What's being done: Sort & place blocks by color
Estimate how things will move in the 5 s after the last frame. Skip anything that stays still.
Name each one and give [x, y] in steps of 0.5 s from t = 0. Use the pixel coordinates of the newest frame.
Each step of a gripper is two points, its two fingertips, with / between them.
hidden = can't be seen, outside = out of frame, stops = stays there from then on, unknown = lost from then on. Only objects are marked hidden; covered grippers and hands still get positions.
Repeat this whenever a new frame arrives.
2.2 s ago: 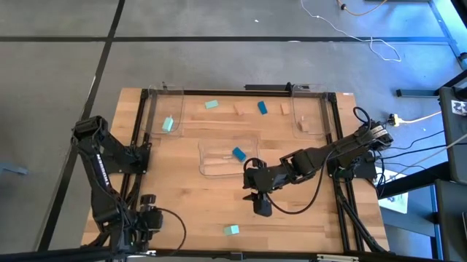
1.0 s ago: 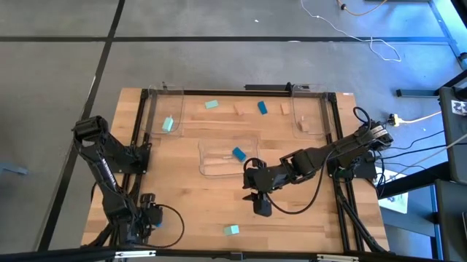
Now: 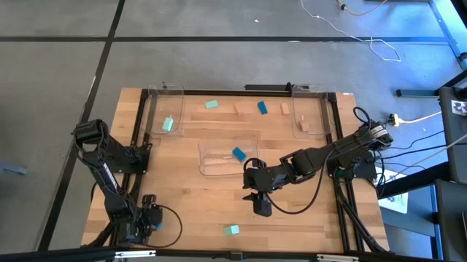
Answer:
blue block: [156, 223] [157, 223] [157, 223] [158, 223] hidden hidden hidden hidden [222, 153] [220, 155] [218, 156]
robot's left gripper: [159, 216]/[157, 229] [160, 216]/[158, 226] [160, 218]/[159, 224] [159, 221]/[158, 226] [172, 220]/[172, 226] [193, 195]/[194, 201] [209, 156]/[210, 162] [222, 146]/[222, 151] [220, 156]/[220, 161] [219, 154]/[219, 160] [219, 151]/[219, 158]
robot's right gripper: [244, 199]/[243, 189] [244, 199]/[243, 189] [244, 199]/[243, 189] [244, 200]/[243, 189] [244, 198]/[243, 188] [253, 171]/[255, 162] [269, 147]/[274, 138] [273, 145]/[279, 137] stops

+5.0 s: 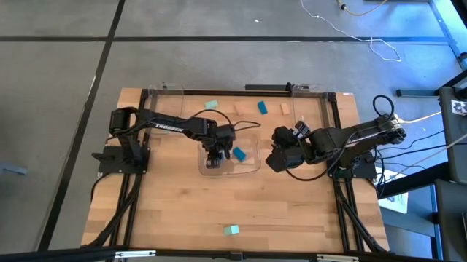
robot's left gripper: [219, 151]/[219, 158] [222, 147]/[222, 153] [214, 138]/[214, 145] [203, 151]/[203, 159] [200, 172]/[200, 181] [194, 183]/[194, 193] [191, 187]/[191, 196] [188, 189]/[187, 199] stops
robot's right gripper: [272, 145]/[279, 138] [263, 146]/[270, 139] [264, 160]/[268, 151] [268, 177]/[267, 167] [269, 207]/[264, 198] [257, 218]/[252, 208] [235, 233]/[231, 223] [231, 238]/[230, 228] [232, 235]/[229, 225] [234, 234]/[232, 224] [232, 230]/[231, 223]

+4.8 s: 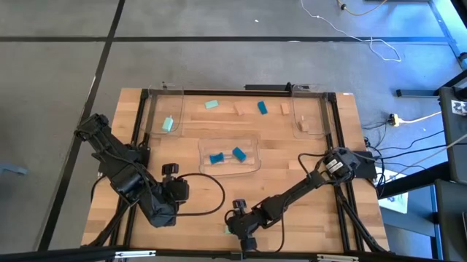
mint green block: [231, 229] [229, 225] [225, 197] hidden hidden hidden [206, 182] [202, 178] stops
robot's left gripper: [186, 192]/[186, 201] [186, 192]/[186, 201] [188, 183]/[190, 192] [183, 172]/[185, 181] [188, 172]/[189, 181] [191, 171]/[190, 178] [193, 173]/[192, 179] [195, 177]/[194, 182] [195, 175]/[194, 180] [194, 175]/[194, 180] [202, 181]/[202, 186]
robot's right gripper: [233, 231]/[231, 222] [230, 224]/[229, 218] [228, 200]/[227, 193] [227, 186]/[227, 179] [220, 184]/[220, 176] [215, 189]/[215, 181] [210, 191]/[210, 184] [204, 182]/[204, 175] [199, 185]/[198, 178] stops

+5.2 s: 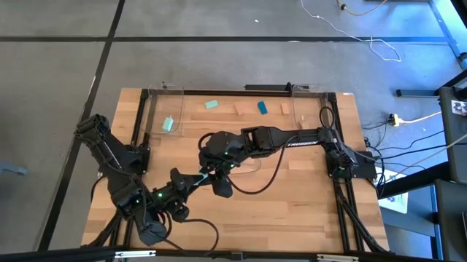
mint green block: [199, 178] [200, 179] [200, 180] [197, 182] [183, 157] hidden hidden hidden [172, 121] stops
robot's left gripper: [204, 178]/[203, 183] [206, 177]/[204, 181] [208, 176]/[207, 180] [207, 179]/[205, 183] [189, 155]/[188, 161] [172, 117]/[176, 122] [162, 109]/[167, 112] [168, 116]/[172, 119] [166, 117]/[172, 119] [167, 113]/[174, 116] [182, 94]/[188, 99]
robot's right gripper: [200, 185]/[199, 178] [200, 185]/[199, 178] [200, 186]/[200, 178] [208, 189]/[207, 180] [230, 162]/[231, 152] [242, 136]/[244, 126] [242, 129]/[246, 119] [241, 129]/[245, 119] [240, 129]/[244, 119] [240, 128]/[245, 118] [244, 110]/[250, 103]

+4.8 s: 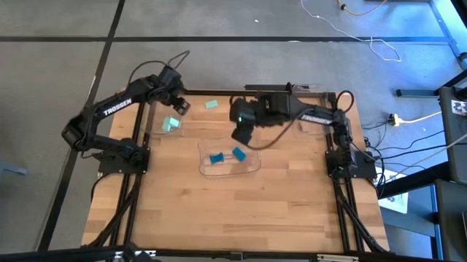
robot's left gripper: [177, 100]/[183, 104] [184, 90]/[189, 96] stops
robot's right gripper: [241, 122]/[246, 113] [255, 100]/[263, 96] [262, 94]/[269, 90] [259, 105]/[265, 101] [259, 106]/[265, 102] [259, 103]/[264, 99] [260, 102]/[266, 98] [261, 108]/[267, 105] [261, 110]/[266, 106] [261, 108]/[265, 105] [258, 107]/[261, 103]

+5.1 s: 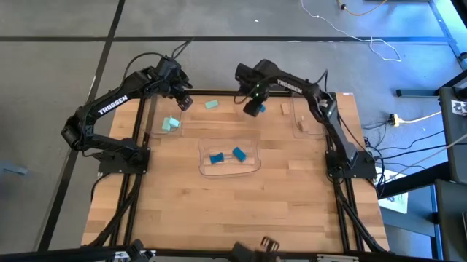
blue block: [260, 106] hidden hidden [236, 166] stops
mint green block: [212, 104] [212, 104] [212, 104] [212, 104] [212, 104] [212, 104] [212, 104] [212, 104] [212, 104] [204, 92] [183, 96]
robot's left gripper: [184, 90]/[189, 96] [184, 90]/[188, 97] [183, 92]/[187, 98] [183, 92]/[187, 98] [189, 89]/[193, 95] [206, 100]/[207, 106] [209, 101]/[210, 107] [209, 103]/[210, 109] [206, 108]/[207, 112] [200, 93]/[202, 97] [170, 90]/[174, 94]
robot's right gripper: [256, 109]/[259, 105] [245, 143]/[244, 137] [237, 158]/[237, 153] [236, 163]/[235, 154] [233, 148]/[232, 138] [240, 120]/[240, 109] [248, 104]/[248, 93] [251, 98]/[252, 87] stops

